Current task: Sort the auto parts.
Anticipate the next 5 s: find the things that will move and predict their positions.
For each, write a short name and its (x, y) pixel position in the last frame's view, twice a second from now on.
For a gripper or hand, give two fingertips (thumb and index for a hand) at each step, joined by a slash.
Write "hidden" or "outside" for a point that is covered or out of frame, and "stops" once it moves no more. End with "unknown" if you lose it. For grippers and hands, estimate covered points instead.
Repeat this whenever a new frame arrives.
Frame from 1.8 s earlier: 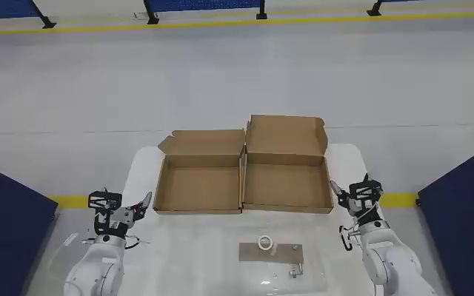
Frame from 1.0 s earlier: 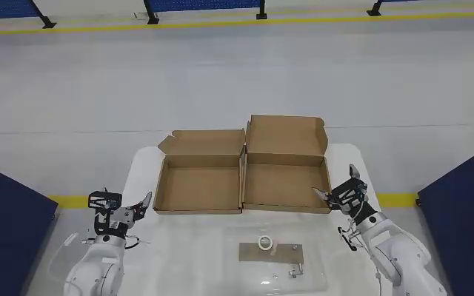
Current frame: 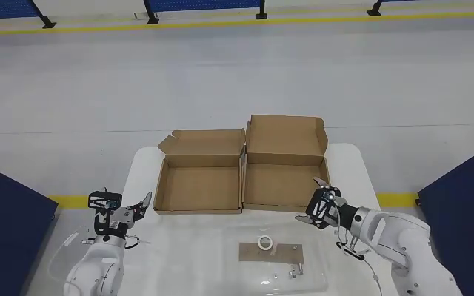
right gripper: (295, 218)/(314, 178) (289, 226)/(301, 186) (282, 235)/(289, 195) (279, 239)/(282, 200) (278, 241)/(278, 203) (276, 243)/(275, 206) (279, 248)/(275, 210) (285, 256)/(279, 216) (290, 268)/(283, 226) (292, 274)/(284, 233) (293, 275)/(285, 236)

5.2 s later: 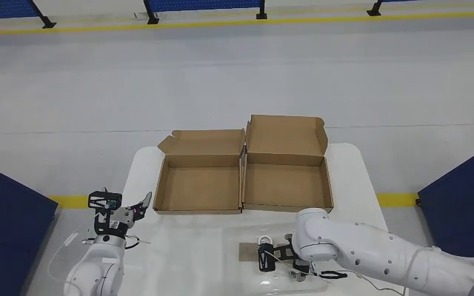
right gripper: (293, 275)/(285, 237) (292, 274)/(286, 236) (291, 268)/(287, 238) (293, 257)/(291, 242) (294, 250)/(294, 245) (295, 249)/(294, 245) (295, 249)/(294, 245) (291, 253)/(290, 248) (288, 256)/(287, 252) stops
human right hand: outside outside outside outside outside outside outside outside outside (72, 13)/(71, 17) (177, 13)/(174, 16)

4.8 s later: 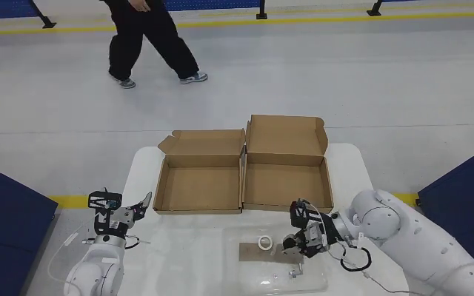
small silver bolt: (284, 252) (287, 249) (289, 244) (293, 233) (294, 230) (305, 212) (319, 200) (342, 189) (362, 181) (364, 187) (366, 192)
right gripper: (284, 254)/(284, 250) (288, 251)/(287, 248) (291, 245)/(290, 242) (295, 234)/(295, 231) (296, 232)/(295, 229) (307, 214)/(307, 211) (320, 202)/(322, 198) (340, 191)/(346, 188) (359, 183)/(367, 180) (360, 189)/(368, 186) (361, 194)/(370, 190)
human right hand: (150, 9)/(146, 11) (219, 19)/(216, 23) (352, 13)/(355, 15) (429, 14)/(428, 18) outside outside outside outside outside outside outside

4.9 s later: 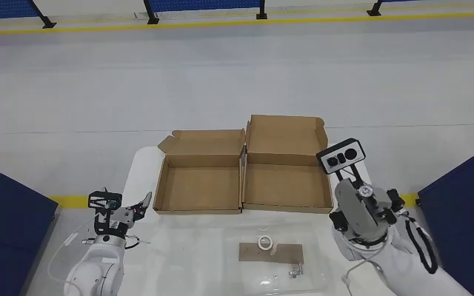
small silver bolt: (365, 192) (368, 191) (372, 190) (373, 191) (367, 193) (365, 195) (374, 195) (382, 195) (333, 214) (319, 209) (305, 194)
right gripper: (361, 194)/(370, 190) (364, 193)/(373, 190) (367, 193)/(376, 189) (369, 193)/(377, 189) (363, 195)/(372, 192) (360, 198)/(369, 194) (369, 198)/(378, 194) (378, 198)/(387, 194) (336, 216)/(336, 212) (322, 210)/(322, 207) (307, 195)/(307, 192)

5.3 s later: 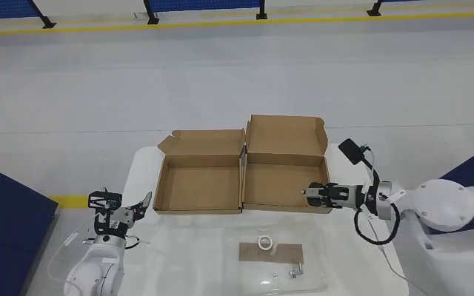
small silver bolt: (304, 192) (298, 172) (293, 169) hidden hidden hidden hidden hidden hidden hidden hidden
right gripper: (306, 193)/(306, 190) (298, 173)/(299, 170) (294, 170)/(295, 167) (293, 167)/(294, 164) (293, 167)/(295, 165) (300, 173)/(302, 171) (306, 178)/(309, 177) (307, 183)/(310, 181) (298, 181)/(318, 177) (291, 172)/(324, 169) (284, 168)/(318, 162)

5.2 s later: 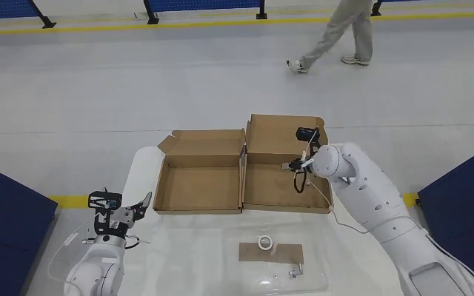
right gripper: (281, 166)/(315, 158) (277, 180)/(309, 163) (275, 199)/(301, 173) (268, 225)/(285, 190) (271, 240)/(279, 201) (279, 254)/(277, 214) (285, 266)/(276, 225) (286, 275)/(275, 231) (288, 283)/(276, 240) (289, 284)/(276, 241) (291, 286)/(279, 245)

